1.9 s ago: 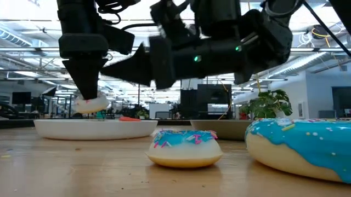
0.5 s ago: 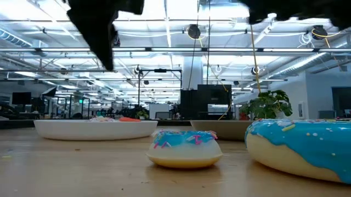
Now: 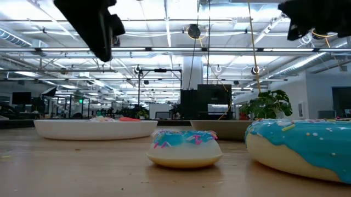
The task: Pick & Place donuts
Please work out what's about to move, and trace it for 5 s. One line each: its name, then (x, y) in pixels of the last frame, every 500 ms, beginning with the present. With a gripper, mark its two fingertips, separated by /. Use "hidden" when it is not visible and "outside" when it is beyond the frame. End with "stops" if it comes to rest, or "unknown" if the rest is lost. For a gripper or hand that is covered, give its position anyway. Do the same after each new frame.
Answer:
small blue sprinkled donut: (184, 149) (184, 149) (184, 149) (184, 149) (184, 149) (184, 149) (184, 149) (184, 149) (184, 149) (197, 146) (172, 139)
robot's left gripper: (110, 62)/(106, 59) (83, 69)/(82, 69) (83, 40)/(83, 40) (71, 56)/(71, 56) (96, 41)/(95, 41) (161, 18)/(158, 14) (191, 89)/(175, 78) (193, 119)/(164, 108) (199, 142)/(143, 154) (201, 157)/(168, 171) (184, 148)/(171, 150)
robot's right gripper: (283, 8)/(283, 8) (285, 29)/(284, 29) (285, 31)/(285, 31) (284, 22)/(284, 22) (284, 21)/(284, 21) (284, 21)/(284, 21) (284, 22)/(284, 22) stops

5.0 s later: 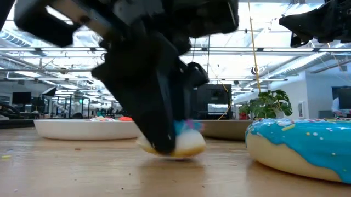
small blue sprinkled donut: (172, 139) (123, 28) (79, 69) (74, 88) (69, 107) (67, 124) (67, 127) stops
robot's left gripper: (184, 148)/(171, 150) (129, 28)/(118, 20) (84, 91)/(76, 90) (78, 118)/(71, 118) (73, 130)/(64, 132) (81, 124)/(63, 125) (91, 106)/(71, 104) (94, 24)/(91, 22) (90, 27)/(90, 27) (82, 47)/(82, 47) (84, 49)/(84, 48)
robot's right gripper: (284, 24)/(284, 24) (284, 24)/(284, 24) (284, 24)/(284, 24) (284, 23)/(284, 23) (284, 23)/(284, 23) (284, 23)/(284, 23) (284, 23)/(284, 23) (284, 24)/(284, 24) (283, 26)/(283, 26) (283, 25)/(283, 25) (266, 30)/(266, 30)

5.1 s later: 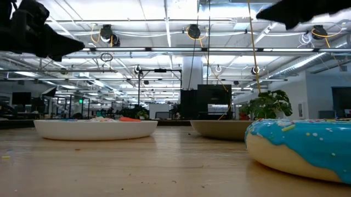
robot's left gripper: (86, 46)/(85, 45) (85, 55)/(85, 54) (86, 51)/(85, 51) (86, 51)/(85, 51) (86, 51)/(85, 51) (86, 51)/(85, 51) (86, 51)/(85, 51) (86, 54)/(85, 53) stops
robot's right gripper: (261, 20)/(261, 20) outside outside outside outside outside outside outside outside outside (253, 38)/(253, 39)

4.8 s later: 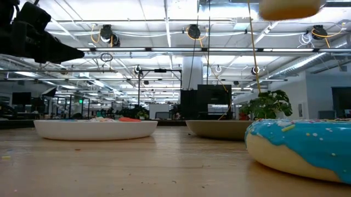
large pink donut: (290, 3) (261, 52) (233, 100) (234, 118) (241, 126) stops
robot's right gripper: (290, 26)/(290, 26) (219, 58)/(219, 59) (229, 117)/(229, 117) (232, 133)/(232, 133) (241, 140)/(242, 139) (233, 112)/(235, 114) (231, 75)/(233, 83) (311, 57)/(306, 62) (347, 22)/(344, 23) outside outside/(333, 87)

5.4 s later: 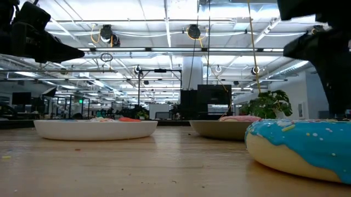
large pink donut: (240, 126) (240, 126) (240, 126) (240, 126) (240, 126) (239, 125) (238, 125) (233, 126) stops
large chocolate donut: hidden hidden hidden (333, 55) (292, 56) (287, 84) (292, 119) (284, 116) (276, 108) (273, 108) (269, 108)
robot's right gripper: outside/(340, 124) outside outside (346, 69)/(342, 70) (297, 70)/(295, 70) (292, 118)/(290, 117) (297, 139)/(295, 138) (296, 135)/(284, 131) (288, 130)/(275, 128) (278, 130)/(265, 127) (280, 131)/(266, 127)

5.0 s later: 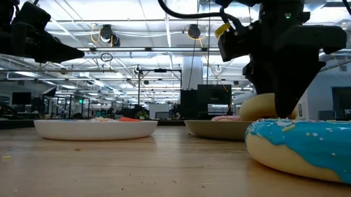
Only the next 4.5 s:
large chocolate donut: (269, 108) (274, 108) (281, 120) stops
large blue sprinkled donut: (318, 150) (318, 150) (318, 150) (318, 150) (318, 150) (318, 150) (318, 150) (318, 150) (319, 150) (282, 38)
robot's right gripper: (280, 131)/(266, 127) (286, 132)/(273, 126) (288, 130)/(274, 120) (267, 71)/(253, 80) (257, 16)/(234, 54) (276, 30)/(235, 58) (274, 108)/(236, 108) (300, 162)/(255, 147) outside/(273, 188) (256, 85)/(253, 87)

